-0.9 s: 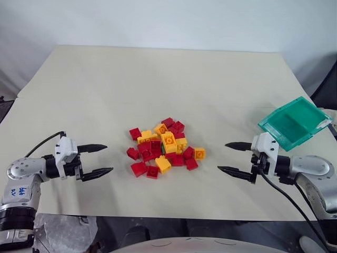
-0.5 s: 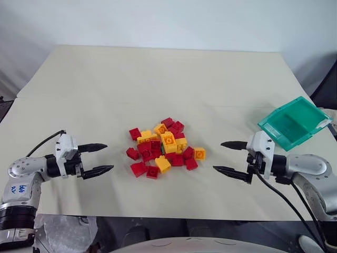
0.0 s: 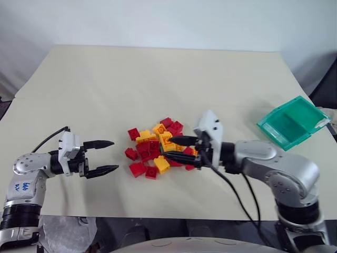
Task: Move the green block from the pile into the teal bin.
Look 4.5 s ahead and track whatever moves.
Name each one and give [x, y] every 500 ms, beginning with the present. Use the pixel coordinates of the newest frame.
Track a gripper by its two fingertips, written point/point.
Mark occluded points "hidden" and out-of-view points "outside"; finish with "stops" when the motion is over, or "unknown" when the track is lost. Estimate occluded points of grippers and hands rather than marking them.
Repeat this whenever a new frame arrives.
green block: [165, 148] [164, 149] [164, 149] [166, 149] [166, 149] [164, 148] [176, 141] [208, 128] [241, 114] [282, 118]
long yellow block: [167, 141] [181, 139] [194, 138] [197, 137] [197, 137] hidden hidden hidden [201, 138] [198, 137]
yellow block: [179, 144] [185, 133] [191, 123] [194, 124] [194, 124] [193, 124] [193, 124] [195, 124] [198, 125] [196, 124]
red and yellow block: [179, 137] [202, 130] [225, 124] [231, 121] hidden [229, 120] [229, 120] [232, 121] [235, 122] [232, 120]
left gripper: [115, 143]/[119, 166] [119, 141]/[123, 164] [124, 138]/[127, 161] [127, 137]/[130, 160] [125, 138]/[128, 162] [122, 137]/[126, 162] [129, 135]/[132, 161] [147, 129]/[151, 154] [164, 123]/[169, 148] [191, 116]/[198, 139]
right gripper: [168, 139]/[161, 153] [179, 135]/[175, 143] [190, 131]/[189, 133] [214, 137]/[208, 150] [209, 139]/[200, 157] [177, 138]/[171, 154] [176, 135]/[170, 147] [210, 123]/[204, 134] [243, 112]/[237, 121] [287, 110]/[282, 117]

